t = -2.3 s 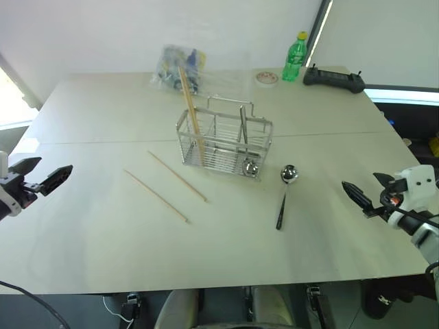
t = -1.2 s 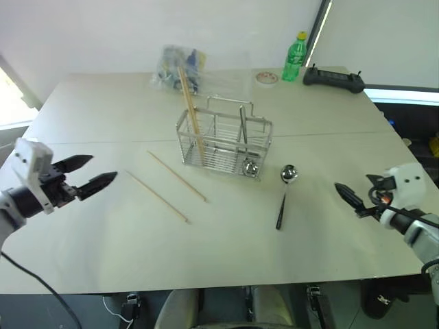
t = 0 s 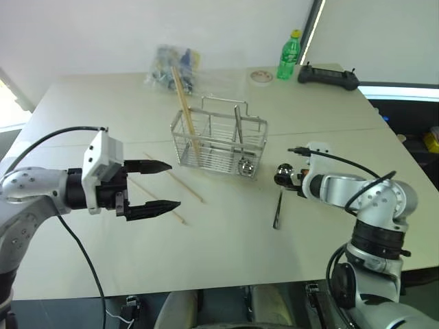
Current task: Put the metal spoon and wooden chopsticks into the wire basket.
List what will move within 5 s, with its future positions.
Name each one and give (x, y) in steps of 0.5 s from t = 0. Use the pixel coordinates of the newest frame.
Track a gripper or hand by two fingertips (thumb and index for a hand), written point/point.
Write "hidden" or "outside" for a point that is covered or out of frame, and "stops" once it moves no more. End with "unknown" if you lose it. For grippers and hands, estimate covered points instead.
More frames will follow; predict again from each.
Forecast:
metal spoon: (281, 193) (281, 191) (297, 189) (328, 143) (301, 73) (265, 62) (252, 90) (249, 123) (249, 134) (256, 134) (264, 135)
wooden chopstick: (152, 197) (151, 197) (153, 197) (152, 197) (150, 198) (151, 197) (151, 197) (151, 197) (151, 197) (156, 196) (162, 193)
wooden chopstick: (174, 177) (173, 177) (175, 177) (174, 177) (171, 177) (173, 177) (173, 177) (173, 177) (173, 177) (177, 175) (184, 174)
left gripper: (172, 167)/(181, 203) (172, 158)/(183, 193) (173, 148)/(185, 183) (177, 135)/(189, 170) (178, 121)/(192, 154) (178, 117)/(192, 149) (177, 112)/(192, 146) (177, 109)/(192, 144) (167, 101)/(185, 132) (137, 134)/(151, 135) (125, 164)/(139, 161)
right gripper: (274, 179)/(291, 174) (275, 178)/(283, 174) (289, 177)/(292, 173) (322, 135)/(326, 132) (304, 69)/(307, 65) (269, 55)/(273, 52) (254, 81)/(259, 77) (247, 103)/(265, 100) (260, 114)/(284, 96) (261, 160)/(274, 127) (251, 180)/(260, 144)
human hand: outside outside outside (429, 129)/(419, 125) outside outside (438, 117)/(434, 111) outside (434, 112)/(425, 108) (429, 118)/(420, 115) outside

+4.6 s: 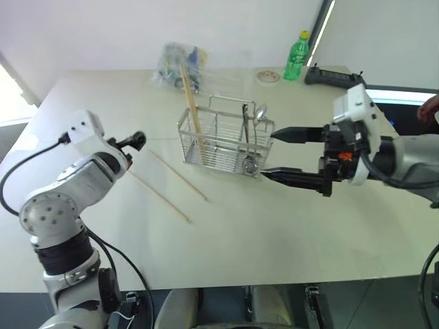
metal spoon: (257, 134) (265, 135) (265, 135) (267, 136) (267, 136) (260, 134) stops
wooden chopstick: (157, 195) (163, 193) (163, 193) (149, 181) (100, 98) (175, 43) (208, 58) (215, 102) (217, 112) stops
left gripper: (130, 143)/(143, 137) (123, 169)/(138, 167) (130, 173)/(140, 172) (126, 157)/(130, 158) (70, 67)/(74, 68) (162, 10)/(167, 10) (209, 0)/(214, 0) (206, 7)/(232, 14) (126, 2)/(160, 4) (128, 101)/(152, 96) (146, 154)/(165, 148)
right gripper: (260, 171)/(270, 136) (248, 182)/(257, 146) (248, 188)/(259, 153) (249, 195)/(261, 161) (250, 196)/(261, 162) (250, 198)/(262, 165) (252, 196)/(267, 164) (252, 192)/(269, 160) (251, 187)/(268, 156) (246, 186)/(261, 156) (244, 187)/(261, 157)
human hand: (427, 120)/(418, 117) outside outside outside (421, 110)/(401, 101) (398, 113)/(377, 104) (397, 118)/(373, 105) (399, 119)/(373, 106) (401, 119)/(374, 107) (428, 112)/(396, 108) outside

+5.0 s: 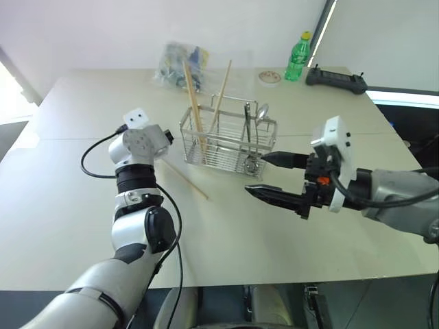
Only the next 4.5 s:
wooden chopstick: (179, 174) (181, 173) (176, 179) (127, 158) (111, 60) (166, 21) (200, 69) (204, 98) (215, 104) (212, 107)
left gripper: (146, 154)/(165, 148) (154, 154)/(162, 153) (154, 156)/(159, 157) (104, 136)/(109, 137) (84, 26)/(89, 26) (148, 0)/(154, 0) (198, 9)/(205, 10) (195, 44)/(212, 47) (181, 30)/(215, 32) (185, 27)/(217, 27)
right gripper: (244, 187)/(261, 157) (246, 188)/(263, 159) (247, 187)/(264, 158) (248, 185)/(264, 156) (250, 182)/(267, 154) (259, 168)/(279, 142) (262, 160)/(284, 136) (260, 156)/(281, 132) stops

